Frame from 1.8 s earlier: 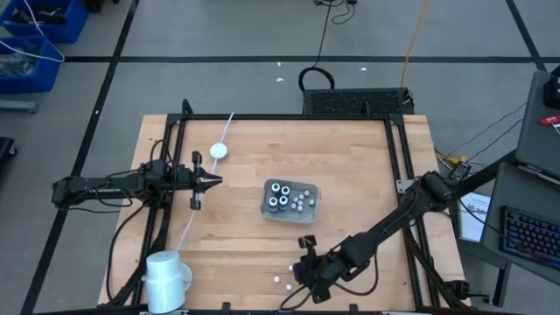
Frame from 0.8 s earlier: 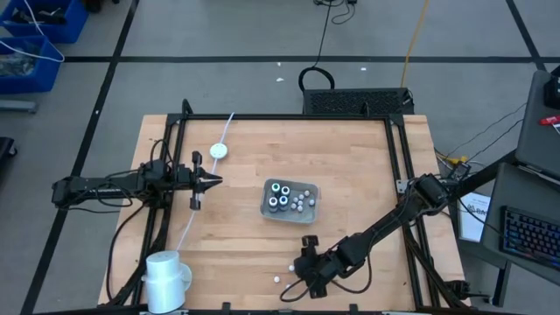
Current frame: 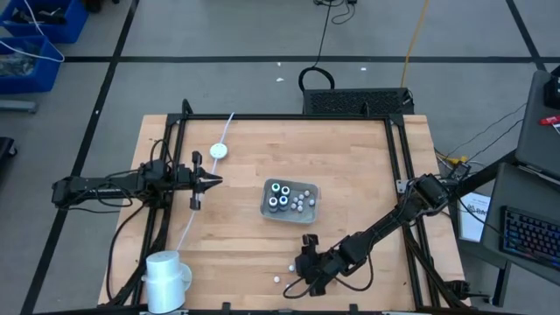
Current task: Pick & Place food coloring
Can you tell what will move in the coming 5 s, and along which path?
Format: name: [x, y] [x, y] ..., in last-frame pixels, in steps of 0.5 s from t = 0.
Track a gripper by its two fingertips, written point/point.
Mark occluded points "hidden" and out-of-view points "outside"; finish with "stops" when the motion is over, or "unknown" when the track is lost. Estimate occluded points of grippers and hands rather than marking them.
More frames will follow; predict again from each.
small dark-capped food coloring bottle: hidden hidden hidden hidden hidden hidden hidden hidden [316, 233] [343, 205] [352, 197]
robot's right gripper: [296, 274]/[295, 261] [296, 274]/[295, 261] [296, 275]/[295, 261] [297, 275]/[296, 263] [296, 274]/[295, 266] [295, 275]/[295, 271] [299, 268]/[298, 265] [295, 255]/[294, 252] [311, 234]/[310, 230] [348, 202]/[347, 198] [354, 195]/[354, 192]

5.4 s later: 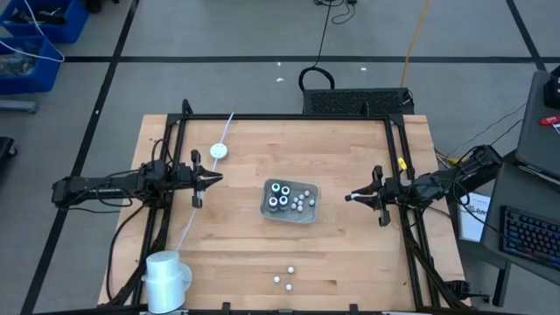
small dark-capped food coloring bottle: [352, 197] [352, 197] [352, 194] [333, 196] [300, 197] [294, 194] hidden hidden hidden hidden hidden
robot's right gripper: [354, 195]/[354, 192] [354, 195]/[354, 192] [354, 193]/[354, 190] [334, 195]/[334, 191] [294, 199]/[294, 195] [294, 190]/[295, 187] stops

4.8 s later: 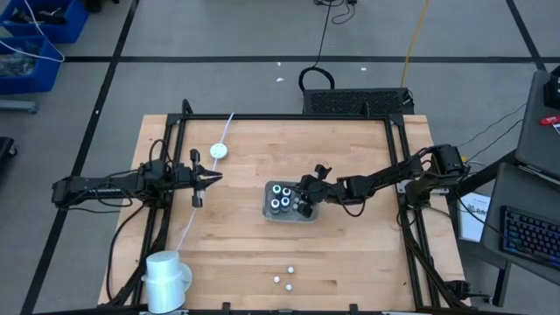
robot's left gripper: [223, 174]/[223, 177] [223, 174]/[224, 177] [223, 174]/[224, 177] [223, 175]/[224, 177] [223, 174]/[224, 177] [223, 174]/[224, 177] [229, 174]/[229, 176] [260, 218]/[259, 220] [282, 257]/[279, 266] [284, 274]/[278, 291] [282, 275]/[277, 290]
robot's right gripper: [294, 188]/[295, 185] [293, 189]/[295, 185] [293, 188]/[295, 183] [314, 182]/[314, 181] [343, 188]/[343, 187] [345, 184]/[345, 184] stops

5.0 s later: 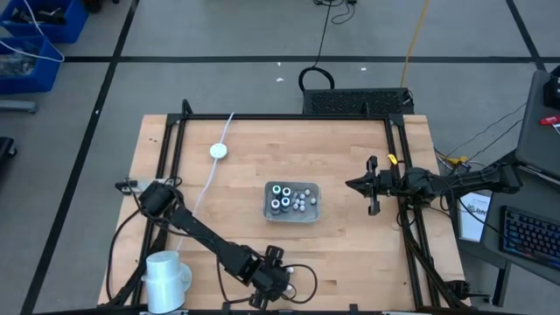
small orange-capped food coloring bottle: hidden hidden hidden hidden hidden hidden [242, 215] [240, 196] [246, 187] hidden hidden
robot's left gripper: [282, 275]/[277, 290] [280, 273]/[275, 288] [281, 275]/[276, 290] [281, 276]/[278, 286] [281, 276]/[280, 280] [272, 252]/[271, 256] [243, 212]/[243, 216] [243, 193]/[243, 196] [245, 183]/[245, 186] [274, 188]/[274, 192] [310, 197]/[309, 200]

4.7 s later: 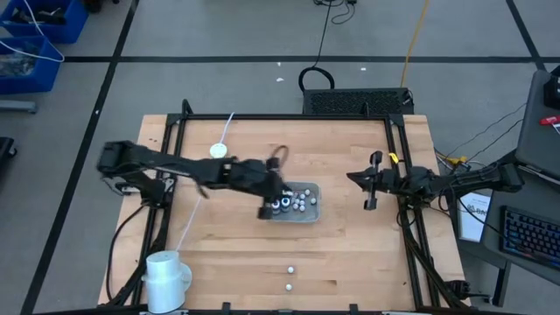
robot's left gripper: [293, 191]/[292, 195] [313, 196]/[313, 199] [311, 195]/[310, 198] [311, 195]/[310, 199] [313, 186]/[312, 190] [312, 195]/[312, 199] [311, 197]/[310, 200] [310, 197]/[310, 200] [311, 199]/[310, 203] [311, 199]/[311, 204] [310, 190]/[309, 200]

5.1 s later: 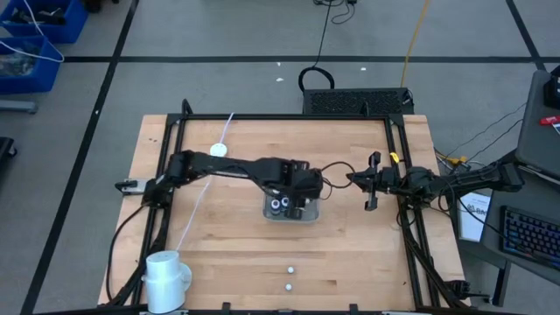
robot's left gripper: [306, 189]/[305, 199] [261, 171]/[261, 171] [234, 185]/[234, 185] [228, 185]/[228, 185] [221, 185]/[221, 185] stops
robot's right gripper: [346, 175]/[346, 175] [346, 178]/[346, 178] [345, 179]/[345, 179] [345, 179]/[345, 179] [344, 180]/[344, 180] [339, 187]/[339, 187] [297, 226]/[297, 226] [275, 254]/[275, 254] [284, 274]/[278, 264] [291, 278]/[284, 269] [291, 276]/[285, 267]

